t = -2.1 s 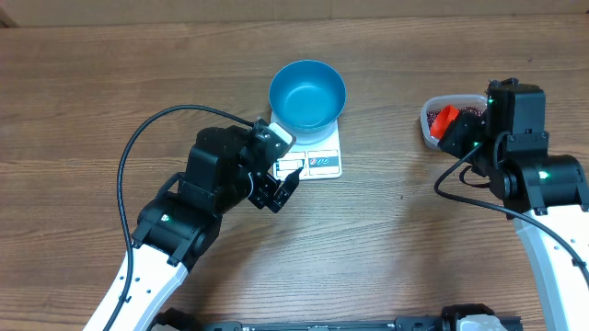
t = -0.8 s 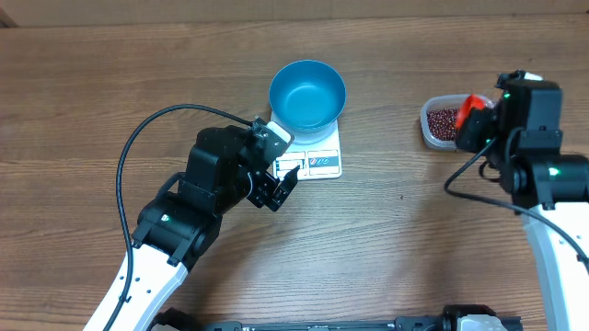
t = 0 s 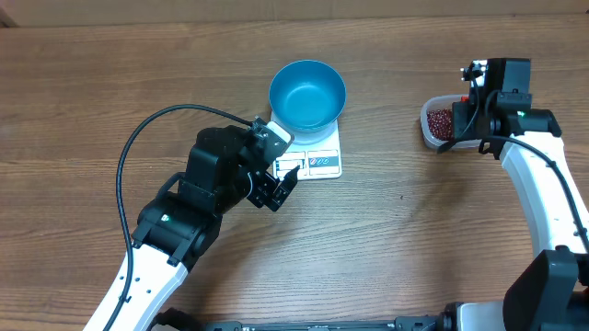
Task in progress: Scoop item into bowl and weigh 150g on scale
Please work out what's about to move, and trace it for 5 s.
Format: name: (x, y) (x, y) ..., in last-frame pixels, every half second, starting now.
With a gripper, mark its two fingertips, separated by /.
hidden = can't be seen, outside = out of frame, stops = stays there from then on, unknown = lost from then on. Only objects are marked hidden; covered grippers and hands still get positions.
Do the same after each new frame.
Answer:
orange measuring scoop: (467, 108) (480, 110) (478, 117) (470, 122) (466, 124) (462, 126) (459, 126) stops
robot's right gripper: (470, 115)/(470, 115) (490, 119)/(491, 119) (485, 120)/(485, 119) (471, 127)/(471, 127) (461, 131)/(461, 131) (464, 132)/(464, 132) (462, 133)/(462, 133) (455, 131)/(455, 131) (460, 131)/(460, 131) (453, 133)/(453, 133) (465, 138)/(465, 138)

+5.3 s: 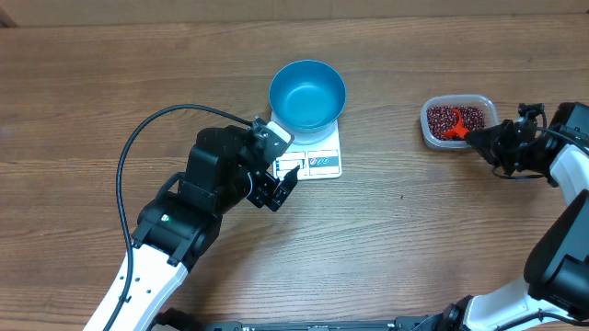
orange measuring scoop: (456, 126) (458, 125) (458, 123) (460, 118) (461, 110) (456, 102) (423, 93) (370, 79) (335, 75) (324, 71) (323, 70)
robot's right gripper: (468, 139)/(468, 139) (476, 137)/(476, 137) (476, 134)/(476, 134) (480, 131)/(480, 131) (483, 126)/(483, 126) (482, 121)/(482, 121) (446, 108)/(446, 108) (395, 90)/(395, 90) (361, 87)/(361, 87) (351, 85)/(351, 85) (352, 85)/(352, 85)

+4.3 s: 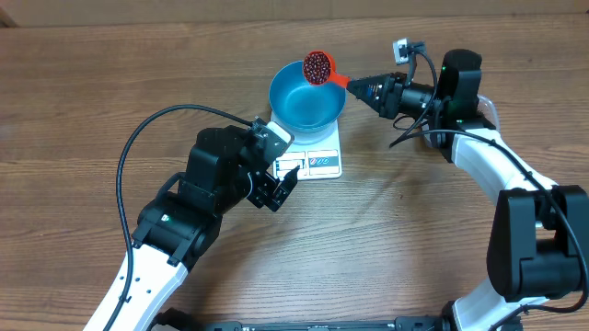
orange measuring scoop: (324, 71) (323, 70) (323, 70) (322, 70) (322, 71) (322, 72) (322, 73) (322, 73) (322, 73) (356, 55) (408, 34)
robot's right gripper: (351, 84)/(351, 84) (352, 85)/(352, 85) (352, 85)/(352, 85) (352, 85)/(352, 85) (352, 85)/(352, 85) (352, 86)/(352, 86) (351, 87)/(352, 87) (351, 87)/(352, 87) (351, 87)/(352, 87) (363, 77)/(363, 77) (443, 58)/(443, 58)

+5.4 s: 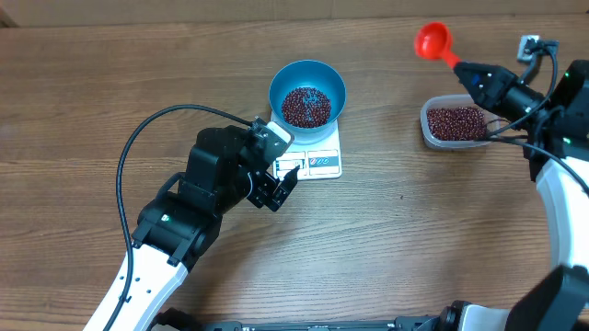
orange measuring scoop: (438, 46) (464, 77) (490, 109) (477, 116) (464, 124) (452, 125) (449, 127) (448, 127) (450, 127) (454, 126) (457, 122)
robot's right gripper: (460, 70)/(460, 70) (488, 105)/(488, 105) (495, 121)/(495, 121) (469, 133)/(469, 133) (467, 135)/(467, 135) (450, 142)/(450, 142) (451, 142)/(451, 142) (451, 142)/(451, 142) (461, 143)/(461, 143) (469, 141)/(469, 141) (473, 136)/(473, 136)

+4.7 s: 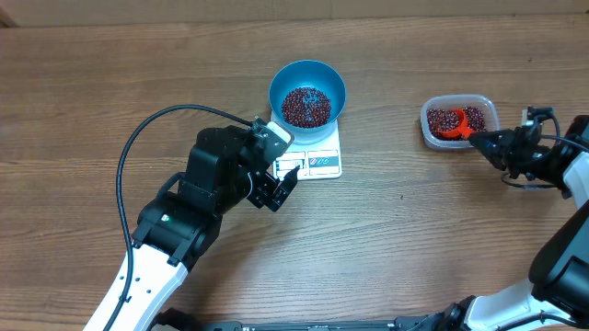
orange measuring scoop: (456, 126) (458, 120) (456, 109) (435, 97) (390, 78) (345, 73) (316, 73) (316, 72) (314, 68) (391, 48) (452, 63)
robot's right gripper: (471, 139)/(471, 139) (475, 135)/(475, 135) (474, 128)/(474, 128) (454, 115)/(454, 115) (412, 95)/(412, 95) (361, 89)/(361, 89) (340, 89)/(340, 89) (342, 88)/(342, 88) (342, 84)/(342, 84) (380, 57)/(380, 57) (481, 89)/(481, 89)

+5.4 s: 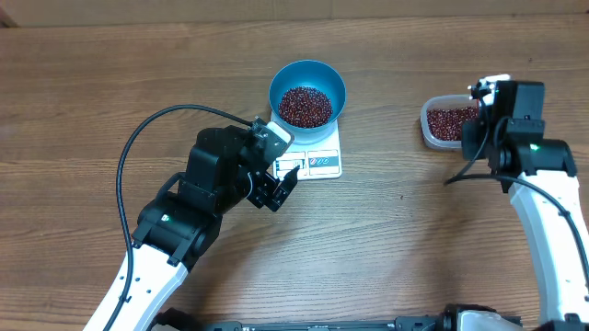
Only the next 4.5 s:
orange measuring scoop: (484, 109) (477, 111) (471, 114) (463, 117) (454, 120) (449, 124) stops
robot's right gripper: (483, 130)/(484, 130) (471, 143)/(471, 143) (481, 137)/(481, 137) (477, 140)/(477, 140) (459, 143)/(459, 143) (446, 142)/(446, 142) (454, 146)/(454, 146) stops

